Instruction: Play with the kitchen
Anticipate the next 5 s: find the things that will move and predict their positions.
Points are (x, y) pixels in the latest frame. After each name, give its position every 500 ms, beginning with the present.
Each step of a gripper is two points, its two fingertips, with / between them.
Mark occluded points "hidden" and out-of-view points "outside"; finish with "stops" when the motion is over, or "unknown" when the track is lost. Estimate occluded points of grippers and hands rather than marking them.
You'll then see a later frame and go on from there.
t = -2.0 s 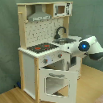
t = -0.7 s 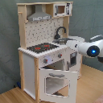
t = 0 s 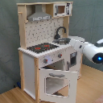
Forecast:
gripper: (75, 41)/(84, 44) (77, 38)/(87, 41) (78, 37)/(87, 39) (80, 41)/(89, 41) (81, 49)/(89, 48) (77, 55)/(85, 53) (72, 56)/(80, 54) (68, 55)/(75, 52) (65, 55)/(72, 52) (62, 53)/(70, 50) (60, 53)/(67, 50)

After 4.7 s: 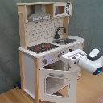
gripper: (62, 52)/(69, 50) (59, 53)/(66, 50) (57, 56)/(64, 53) (57, 58)/(63, 55) (55, 58)/(62, 56) (53, 59)/(59, 57) (50, 60)/(57, 57) (48, 61)/(54, 58) (46, 62)/(53, 59) (43, 62)/(50, 59) (43, 66)/(49, 63)

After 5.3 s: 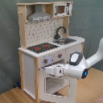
gripper: (44, 68)/(50, 66) (45, 70)/(51, 69) (46, 72)/(52, 72) (47, 74)/(53, 76) (49, 75)/(53, 78) (51, 77)/(55, 81) (53, 79)/(57, 83) (54, 80)/(58, 86) (55, 80)/(59, 87) (56, 80)/(59, 88) (57, 77)/(59, 86)

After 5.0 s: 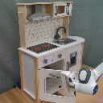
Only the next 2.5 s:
white toy oven door with window: (58, 87) (57, 85) (56, 82) (55, 80) (53, 79) (52, 78)
gripper: (57, 77)/(59, 86) (59, 75)/(60, 83) (62, 71)/(63, 79) (63, 67)/(64, 74) (61, 64)/(62, 71) (59, 63)/(61, 70)

